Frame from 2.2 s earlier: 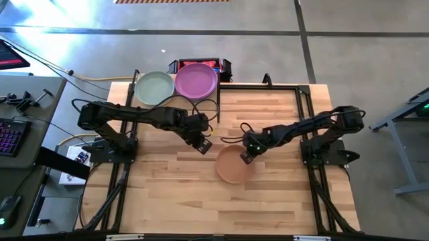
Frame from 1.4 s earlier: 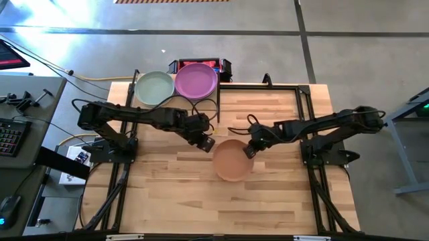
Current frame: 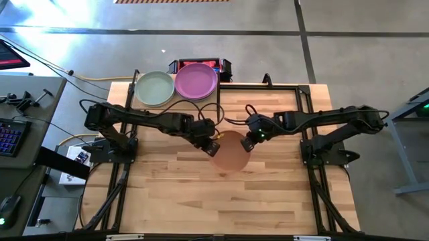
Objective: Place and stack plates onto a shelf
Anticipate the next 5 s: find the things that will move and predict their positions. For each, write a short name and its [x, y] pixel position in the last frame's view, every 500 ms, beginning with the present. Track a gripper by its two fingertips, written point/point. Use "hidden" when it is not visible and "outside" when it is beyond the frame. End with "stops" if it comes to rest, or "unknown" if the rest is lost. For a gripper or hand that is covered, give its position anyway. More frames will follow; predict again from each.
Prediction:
orange plate: [229, 151] [222, 155] [209, 144] [189, 112] [168, 80] [156, 79] [155, 80] [155, 83] [155, 85] stops
robot's left gripper: [211, 147]/[212, 148] [211, 148]/[211, 149] [193, 143]/[193, 144] [177, 118]/[177, 118] [151, 88]/[151, 88] [136, 88]/[137, 88] [139, 93]/[139, 92] [138, 93]/[140, 92] [136, 93]/[140, 92] [135, 103]/[140, 103] [139, 99]/[143, 99]

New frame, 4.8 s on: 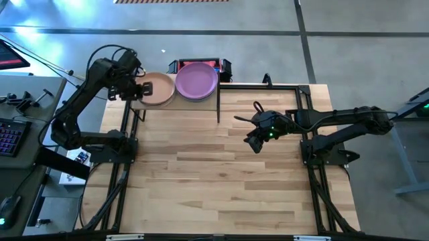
robot's left gripper: [138, 100]/[142, 99] [143, 101]/[147, 100] [138, 102]/[142, 101] [138, 97]/[142, 97] [140, 98]/[144, 98] [138, 97]/[142, 97] [137, 97]/[141, 97] [136, 98]/[140, 98] [131, 101]/[135, 101] [148, 101]/[152, 101] [158, 103]/[162, 104]

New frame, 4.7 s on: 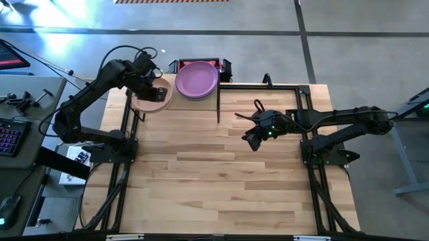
orange plate: [151, 94] [151, 94] [151, 94] [151, 93] [152, 92] [153, 91] [153, 89] [153, 88] stops
robot's left gripper: [155, 100]/[159, 101] [159, 104]/[162, 105] [160, 106]/[164, 107] [162, 103]/[166, 104] [161, 100]/[165, 101] [156, 118]/[159, 120] [150, 114]/[153, 116] [155, 107]/[158, 109] [152, 111]/[156, 113] [154, 99]/[157, 101] [165, 106]/[167, 108]
robot's right gripper: [242, 137]/[245, 134] [242, 137]/[245, 134] [242, 137]/[245, 134] [242, 137]/[245, 134] [242, 137]/[245, 134] [242, 137]/[245, 134] [242, 137]/[245, 134] [242, 137]/[245, 134] [242, 137]/[245, 133] [246, 137]/[248, 132] [252, 136]/[255, 132]

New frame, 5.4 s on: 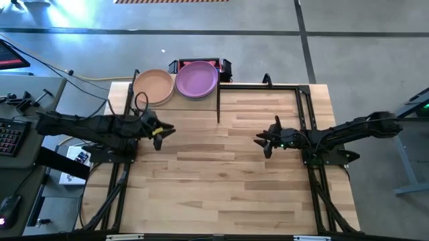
robot's left gripper: [174, 126]/[176, 129] [177, 138]/[178, 141] [175, 145]/[176, 148] [174, 145]/[175, 149] [175, 145]/[175, 149] [173, 140]/[173, 144] [169, 133]/[168, 137] stops
robot's right gripper: [253, 140]/[256, 136] [257, 143]/[259, 139] [261, 145]/[264, 142] [261, 145]/[264, 142] [261, 144]/[263, 141] [263, 134]/[263, 131] [271, 128]/[270, 125] stops

